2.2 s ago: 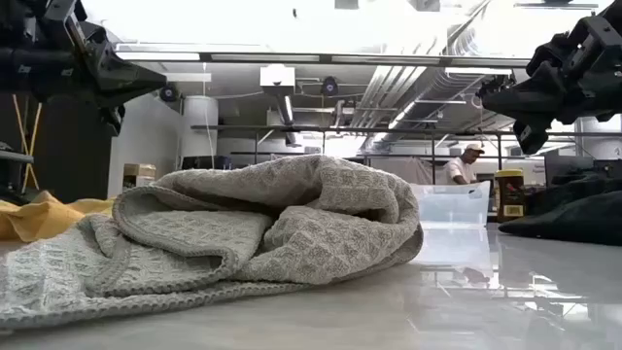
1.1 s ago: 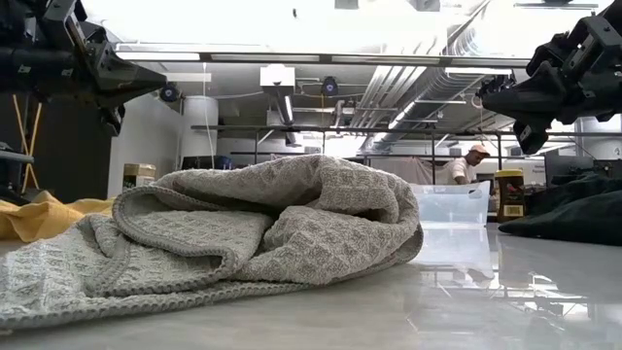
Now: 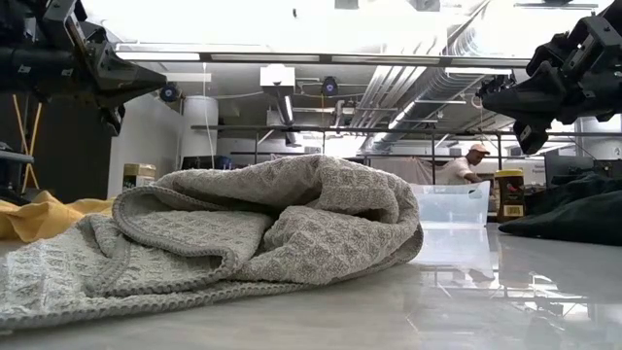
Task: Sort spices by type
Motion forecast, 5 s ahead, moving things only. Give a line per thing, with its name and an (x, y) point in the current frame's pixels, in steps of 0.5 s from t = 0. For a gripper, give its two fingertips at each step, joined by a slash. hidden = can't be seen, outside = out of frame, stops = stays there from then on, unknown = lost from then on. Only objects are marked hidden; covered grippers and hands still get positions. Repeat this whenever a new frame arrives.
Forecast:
robot's left gripper: (167, 82)/(167, 82) (167, 82)/(167, 82) (167, 82)/(167, 82) (167, 82)/(167, 82) (167, 81)/(167, 81) (182, 2)/outside outside outside outside outside outside

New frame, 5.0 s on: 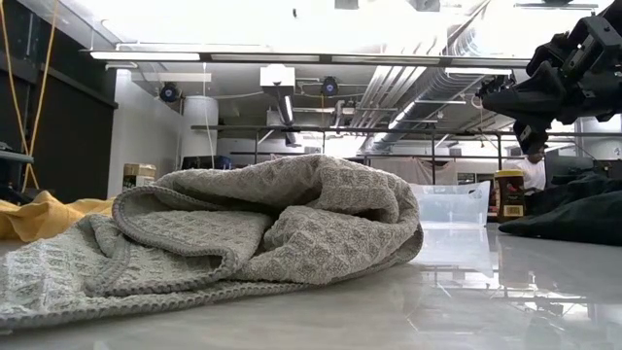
brown spice jar with yellow lid: hidden hidden hidden hidden hidden hidden (56, 27) (184, 80) (209, 152) (203, 180) (202, 187)
robot's left gripper: outside outside outside outside outside outside outside (213, 65)/(220, 60) (208, 158)/(218, 157) (201, 177)/(214, 178) (190, 185)/(209, 188)

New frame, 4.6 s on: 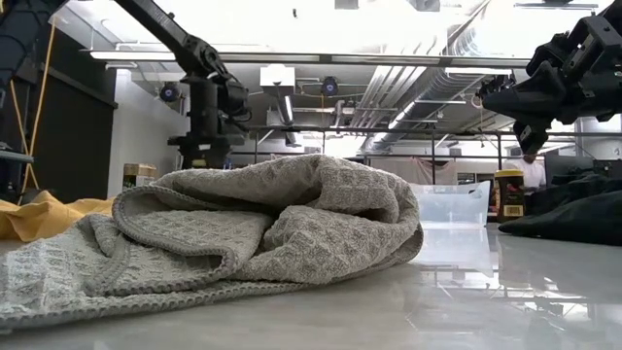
robot's left gripper: (197, 182)/(210, 183) (189, 185)/(209, 187) (192, 185)/(211, 187) (192, 185)/(216, 187) (202, 146)/(229, 145) (238, 70)/(256, 53) (283, 1)/outside outside outside outside outside
robot's right gripper: (485, 105)/(485, 105) (485, 105)/(485, 105) (485, 105)/(485, 105) (485, 105)/(485, 105) (485, 105)/(485, 105) (485, 105)/(485, 105) (484, 105)/(484, 105) (486, 65)/(486, 65) (487, 74)/(487, 74) (503, 150)/(504, 150) (508, 160)/(508, 160)

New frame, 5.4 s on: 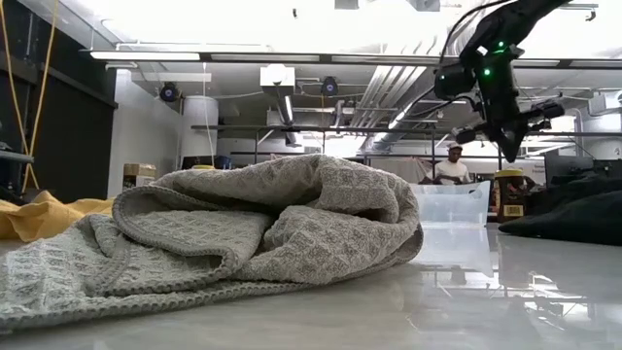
dark spice jar with yellow lid: (509, 196) (509, 196) (514, 196) (495, 195) (468, 193) (394, 191) (394, 191) (386, 191) (339, 190) (267, 189) (237, 189)
robot's right gripper: (510, 164)/(510, 164) (508, 170)/(508, 170) (514, 172)/(514, 172) (505, 169)/(505, 169) (452, 164)/(452, 164) (321, 116)/(321, 116) (400, 136)/(400, 136) (399, 152)/(399, 152) (339, 161)/(339, 161) (271, 160)/(271, 160) (241, 115)/(241, 115)

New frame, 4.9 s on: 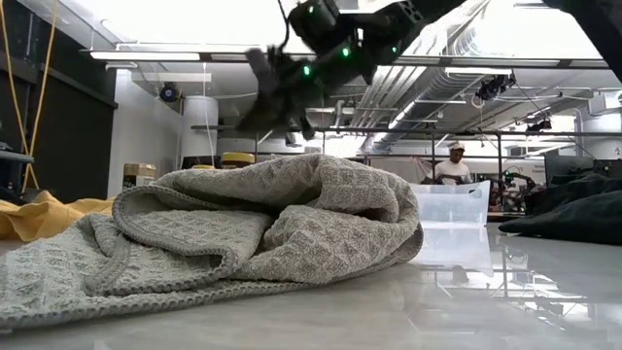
dark spice jar with yellow lid: (237, 189) (237, 189) (237, 189) (237, 189) (239, 173) (242, 123) (221, 171) (217, 187) stops
robot's left gripper: outside (238, 57)/(240, 29) (255, 140)/(242, 138) (250, 174)/(237, 173) (240, 163)/(235, 161) (220, 120)/(226, 120) (213, 165)/(221, 167) (210, 176)/(221, 179) (222, 158)/(236, 160) (213, 129)/(219, 128) (207, 174)/(207, 174)
robot's right gripper: (238, 124)/(238, 124) (333, 103)/(333, 103) (412, 46)/(412, 46) (429, 43)/(429, 43) (432, 45)/(432, 45) (430, 44)/(430, 44) (429, 44)/(429, 44) (429, 43)/(429, 43) (422, 53)/(422, 53) (427, 57)/(427, 57) (427, 57)/(427, 57)

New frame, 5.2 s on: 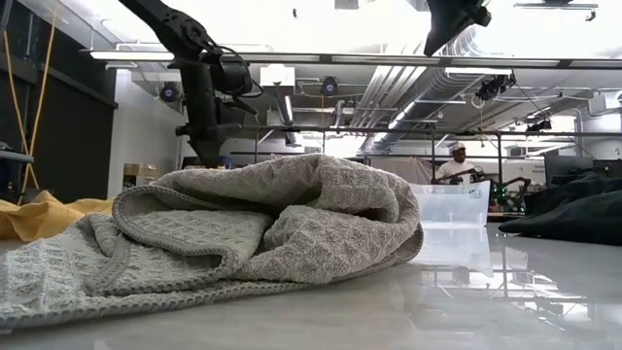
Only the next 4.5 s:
robot's left gripper: (212, 173)/(212, 173) (214, 172)/(214, 172) (214, 160)/(214, 160) (186, 136)/(189, 137) (149, 144)/(170, 146) (158, 141)/(186, 142) (153, 137)/(182, 144) (114, 138)/(148, 145) (111, 159)/(145, 163) (119, 155)/(151, 158)

